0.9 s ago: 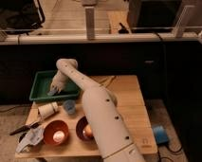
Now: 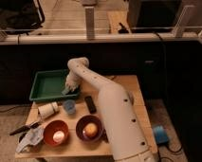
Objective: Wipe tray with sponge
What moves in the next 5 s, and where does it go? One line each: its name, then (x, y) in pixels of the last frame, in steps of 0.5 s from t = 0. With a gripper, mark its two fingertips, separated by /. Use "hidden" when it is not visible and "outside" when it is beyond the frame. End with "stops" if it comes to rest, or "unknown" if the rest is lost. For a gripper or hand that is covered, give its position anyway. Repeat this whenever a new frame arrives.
blue sponge: (66, 91) (64, 87) (58, 86) (53, 90) (61, 92) stops
robot's right gripper: (68, 91)/(67, 91) (67, 86)/(66, 86) (57, 87)/(57, 86) (54, 90)/(53, 90) (61, 92)/(60, 92) stops

